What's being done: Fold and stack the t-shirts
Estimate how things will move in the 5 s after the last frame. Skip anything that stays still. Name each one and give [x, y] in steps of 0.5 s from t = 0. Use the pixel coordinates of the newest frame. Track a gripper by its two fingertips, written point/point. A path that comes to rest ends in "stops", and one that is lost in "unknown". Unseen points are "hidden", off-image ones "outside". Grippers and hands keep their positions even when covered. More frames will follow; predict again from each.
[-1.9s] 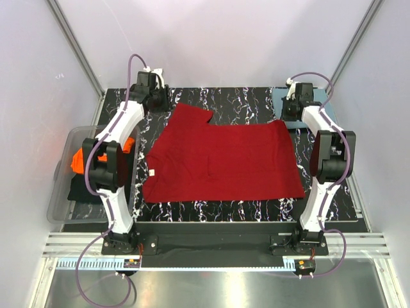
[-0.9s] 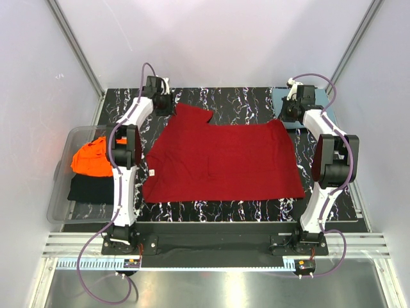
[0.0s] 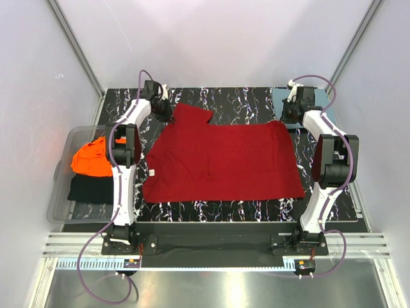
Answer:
red t-shirt: [222, 158] [222, 159] [222, 160] [223, 163] [223, 168] [223, 172] stops
left gripper: [174, 121]/[172, 123] [173, 116]/[171, 117] [171, 119]/[169, 121] [166, 123]/[164, 124] [163, 136]/[161, 138] [163, 150]/[161, 152] [162, 156]/[160, 158] [163, 164]/[160, 166] [163, 165]/[156, 165] [168, 157]/[155, 157] [180, 146]/[167, 144]
right gripper: [281, 120]/[283, 122] [290, 122]/[291, 124] [289, 126]/[291, 128] [293, 128]/[295, 130] [297, 134]/[299, 136] [300, 145]/[302, 147] [302, 154]/[304, 155] [300, 159]/[304, 161] [295, 153]/[303, 160] [276, 152]/[287, 158] [256, 148]/[268, 151]

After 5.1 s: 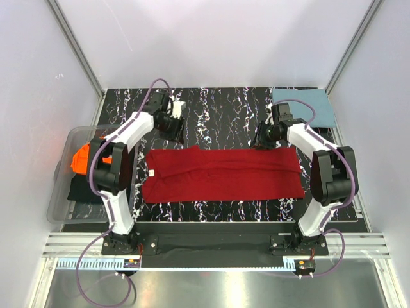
left gripper: [183, 143]/[170, 141] [167, 149]/[154, 148] [162, 148]/[150, 149] [164, 153]/[154, 153] [162, 155]/[158, 154] [162, 157]/[159, 157] [163, 162]/[159, 161] [159, 166]/[156, 166] [158, 164]/[155, 164] stops
right gripper: [251, 146]/[263, 149] [230, 136]/[241, 138] [221, 137]/[233, 140] [222, 138]/[233, 140] [222, 139]/[234, 141] [238, 143]/[249, 146] [263, 150]/[274, 155] [281, 156]/[291, 162] [294, 157]/[304, 164] [303, 159]/[311, 167] [302, 162]/[309, 170]

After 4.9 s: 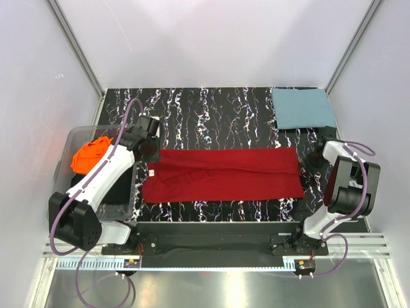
red t-shirt: [223, 175] [223, 175] [223, 175] [223, 175] [223, 175] [222, 173] [221, 166] [222, 160] [223, 160] [223, 165] [223, 169]
left gripper: [158, 161]/[155, 162] [158, 161]/[155, 162] [159, 161]/[156, 162] [160, 161]/[156, 162] [161, 159]/[157, 159] [164, 140]/[161, 141] [165, 115]/[162, 116] [165, 106]/[162, 106] [165, 110]/[162, 111] [161, 126]/[158, 127] [159, 141]/[156, 142]
right gripper: [302, 162]/[309, 169] [301, 164]/[308, 171] [301, 166]/[307, 174] [301, 166]/[307, 174] [301, 166]/[306, 172] [300, 158]/[303, 161] [297, 138]/[299, 140] [294, 123]/[296, 125] [292, 120]/[294, 123] [292, 131]/[295, 133] [295, 144]/[297, 145]

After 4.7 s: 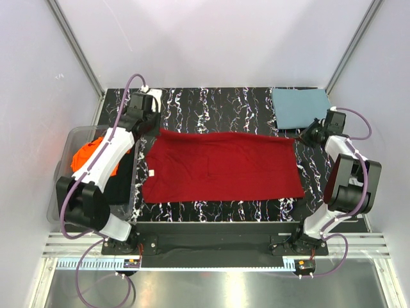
left gripper: [159, 135]/[156, 135] [160, 147]/[157, 148] [159, 154]/[156, 155] [160, 162]/[157, 162] [160, 166]/[156, 166] [157, 166]/[153, 166] [160, 177]/[157, 177] [163, 179]/[159, 178] stops
right gripper: [294, 137]/[296, 139] [297, 149]/[299, 151] [298, 157]/[300, 159] [299, 162]/[300, 164] [299, 166]/[300, 168] [299, 167]/[300, 169] [299, 167]/[301, 169] [299, 167]/[302, 169] [290, 155]/[297, 161] [282, 158]/[288, 164] [276, 162]/[283, 167]

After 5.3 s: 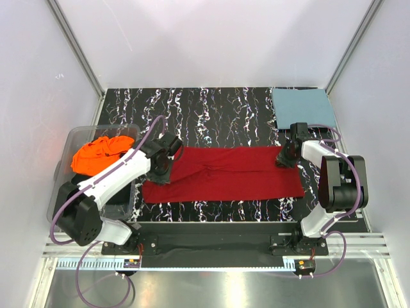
red t-shirt: [223, 174] [223, 174] [223, 174] [224, 174] [227, 173] [232, 172] stops
left gripper: [166, 184]/[162, 184] [166, 192]/[161, 191] [169, 180]/[160, 179] [170, 161]/[159, 160] [168, 148]/[159, 147] [171, 150]/[162, 149] [173, 155]/[162, 154] [175, 174]/[161, 173] [176, 182]/[162, 181] [180, 192]/[165, 190] [181, 192]/[166, 190]
right gripper: [276, 162]/[283, 167] [276, 162]/[283, 167] [276, 162]/[283, 167] [277, 161]/[283, 167] [281, 161]/[288, 166] [287, 160]/[293, 165] [270, 155]/[278, 160] [225, 146]/[236, 149] [202, 151]/[213, 149] [196, 161]/[207, 158] [196, 164]/[207, 161]

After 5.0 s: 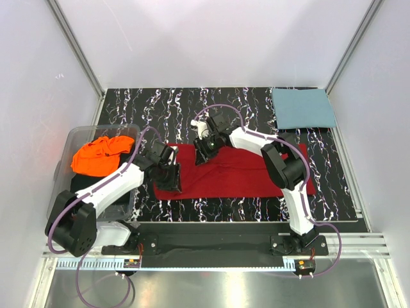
left gripper: [181, 192]/[166, 190] [180, 192]/[166, 190] [180, 193]/[166, 191] [178, 192]/[165, 191] [178, 192]/[167, 191] [177, 194]/[169, 192] [179, 193]/[173, 192] [181, 193]/[175, 191] [180, 193]/[174, 191] [177, 184]/[172, 182] [174, 176]/[170, 174]
right gripper: [196, 164]/[207, 161] [195, 165]/[205, 161] [194, 164]/[202, 161] [199, 166]/[204, 165] [203, 172]/[207, 171] [203, 172]/[207, 172] [204, 173]/[208, 172] [205, 173]/[210, 173] [207, 173]/[212, 173] [207, 171]/[212, 172] [207, 167]/[212, 168]

